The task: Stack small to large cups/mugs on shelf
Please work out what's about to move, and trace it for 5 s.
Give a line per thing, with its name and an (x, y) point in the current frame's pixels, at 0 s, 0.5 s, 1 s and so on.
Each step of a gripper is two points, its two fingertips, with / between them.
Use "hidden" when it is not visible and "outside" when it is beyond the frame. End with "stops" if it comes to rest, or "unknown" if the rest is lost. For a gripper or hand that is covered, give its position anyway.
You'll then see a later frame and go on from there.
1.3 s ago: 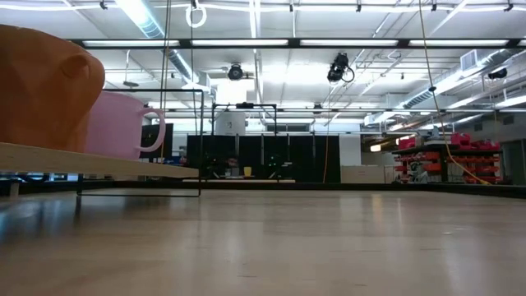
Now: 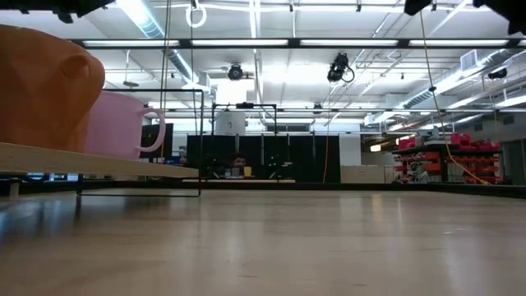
robot's left gripper: outside (110, 7)/(117, 5) outside (134, 25)/(137, 21) (125, 53)/(132, 51) (118, 63)/(125, 61) (110, 79)/(119, 78) (110, 90)/(119, 90) stops
robot's right gripper: outside outside outside outside outside (410, 13)/(406, 17) (409, 18)/(405, 22) (402, 44)/(399, 48) (402, 49)/(399, 53) stops

